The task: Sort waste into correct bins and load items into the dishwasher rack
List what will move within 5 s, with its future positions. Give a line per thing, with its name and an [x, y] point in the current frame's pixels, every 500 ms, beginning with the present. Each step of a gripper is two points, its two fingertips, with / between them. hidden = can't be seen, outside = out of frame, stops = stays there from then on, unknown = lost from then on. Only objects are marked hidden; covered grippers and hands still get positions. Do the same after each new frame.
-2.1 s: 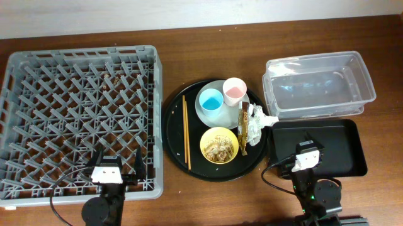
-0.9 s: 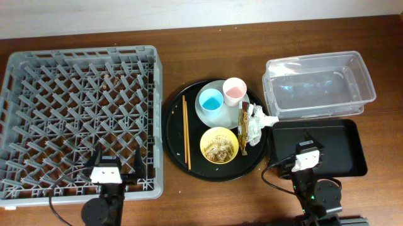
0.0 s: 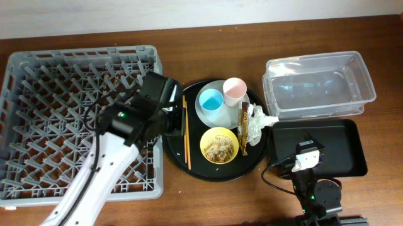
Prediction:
wooden chopstick: [188, 135] [188, 135] [188, 134] [182, 121] [170, 104] [160, 108] [151, 111] [147, 123] stops
robot's left gripper: [164, 120]/[183, 121] [170, 122]/[186, 122] [188, 139]/[193, 139] [191, 139]/[191, 139] [143, 108]/[143, 108] [135, 111]/[135, 111] [138, 118]/[138, 118] [134, 118]/[152, 117] [153, 111]/[174, 114] [163, 118]/[181, 120] [180, 126]/[194, 127]

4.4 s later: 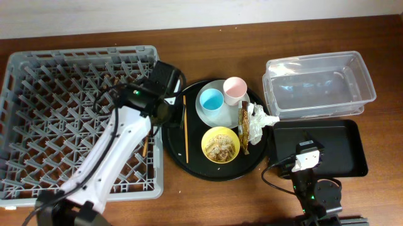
wooden chopstick: [186, 129] [186, 129] [186, 128] [172, 109] [146, 102] [135, 111] [136, 115] [139, 117] stops
robot's left gripper: [161, 117]/[180, 119] [178, 119]/[195, 121] [185, 138]/[190, 138] [180, 123]/[180, 123] [135, 110]/[135, 110] [134, 120]/[134, 120] [133, 114]/[133, 114] [123, 117]/[140, 118] [157, 119]/[177, 121] [183, 133]/[202, 137] [183, 133]/[201, 135]

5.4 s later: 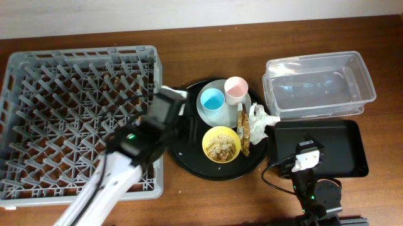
yellow bowl: [221, 144] [221, 144] [221, 144] [221, 144] [221, 144] [221, 144] [221, 144] [222, 144] [230, 140] [293, 94] [328, 120]
food scraps: [221, 148] [221, 148] [221, 148] [221, 148] [221, 148] [221, 148] [221, 148] [222, 148] [230, 144] [293, 98] [330, 122]
robot's left gripper: [173, 120]/[194, 123] [116, 124]/[149, 114] stops
robot's right gripper: [269, 140]/[302, 131] [269, 140]/[302, 131] [269, 140]/[302, 131] [270, 139]/[302, 130] [266, 140]/[298, 123] [214, 138]/[241, 134] [197, 150]/[210, 145] [199, 153]/[206, 151] [211, 151]/[211, 151] [268, 84]/[268, 84] [321, 113]/[321, 113]

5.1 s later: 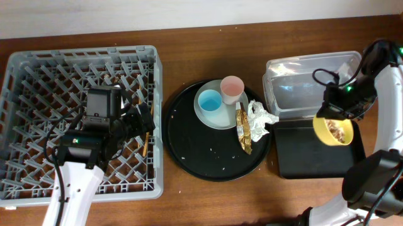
yellow bowl: [333, 129] [301, 146] [310, 139] [318, 132] [309, 113] [216, 147] [208, 155] stops
food scraps: [336, 131] [313, 159] [318, 159] stops
gold foil wrapper: [243, 129] [243, 129] [243, 129] [243, 129] [243, 129] [243, 129] [243, 129] [243, 129] [248, 130] [255, 132] [283, 107]
crumpled white napkin: [261, 120] [261, 120] [261, 120] [261, 120] [261, 120] [261, 120] [261, 120] [260, 121] [262, 124] [265, 126] [296, 105]
robot's right gripper: [317, 117]/[317, 117] [300, 136]/[300, 136] [326, 128]/[326, 128] [330, 124]/[330, 124] [306, 106]/[306, 106] [197, 154]/[198, 154] [226, 132]/[255, 124] [237, 126]/[264, 117] [238, 127]/[262, 118] [247, 132]/[258, 128] [273, 84]/[273, 84]

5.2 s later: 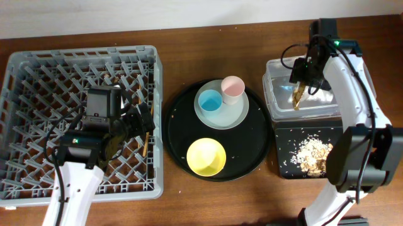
gold foil wrapper: [300, 89] [285, 92] [285, 92] [285, 92] [285, 92] [285, 92] [285, 92] [285, 92] [285, 92] hidden [285, 92]
blue cup: [210, 103] [210, 103] hidden hidden hidden [215, 90] [200, 99] [207, 108] [201, 102] stops
robot's left gripper: [116, 124]/[149, 114] [116, 124]/[148, 114] [116, 125]/[149, 114] [116, 125]/[149, 114] [116, 125]/[148, 115] [187, 93]/[197, 118] [193, 96]/[198, 116] [199, 106]/[201, 121] [193, 101]/[196, 115] stops
robot's right gripper: [296, 79]/[315, 84] [213, 104]/[236, 97] [192, 112]/[198, 108] [199, 103]/[207, 97] [203, 91]/[203, 91] [211, 99]/[211, 99] [205, 101]/[205, 101] [237, 77]/[237, 77] [241, 85]/[241, 85] [224, 114]/[224, 114] [216, 117]/[216, 117]

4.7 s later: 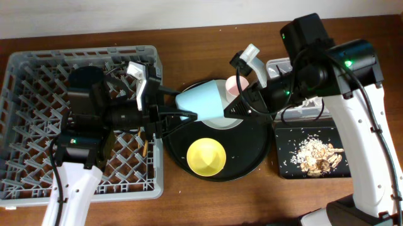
blue cup: [200, 102] [200, 99] [125, 90] [135, 104] [140, 107] [140, 107] [140, 107] [140, 107] [140, 107] [140, 107] hidden
pink cup: [237, 89] [237, 89] [237, 89] [237, 89] [237, 89] hidden hidden [212, 110] [192, 120] [194, 124] [188, 124]
robot's left gripper: [191, 100]/[195, 114] [190, 97]/[194, 110] [116, 98]/[132, 96] [118, 111]/[139, 106] [125, 125]/[154, 119] [125, 127]/[154, 121] [125, 126]/[154, 121] [185, 101]/[183, 123] [192, 116]/[191, 133] [194, 119]/[191, 136] [177, 109]/[177, 123]
robot's right gripper: [224, 115]/[224, 115] [231, 105]/[231, 105] [272, 89]/[296, 84] [272, 89]/[296, 84] [269, 83]/[292, 81] [226, 91]/[235, 87] [231, 83]/[231, 83] [220, 119]/[220, 119] [197, 131]/[197, 130] [212, 135]/[213, 135] [223, 135]/[224, 133]

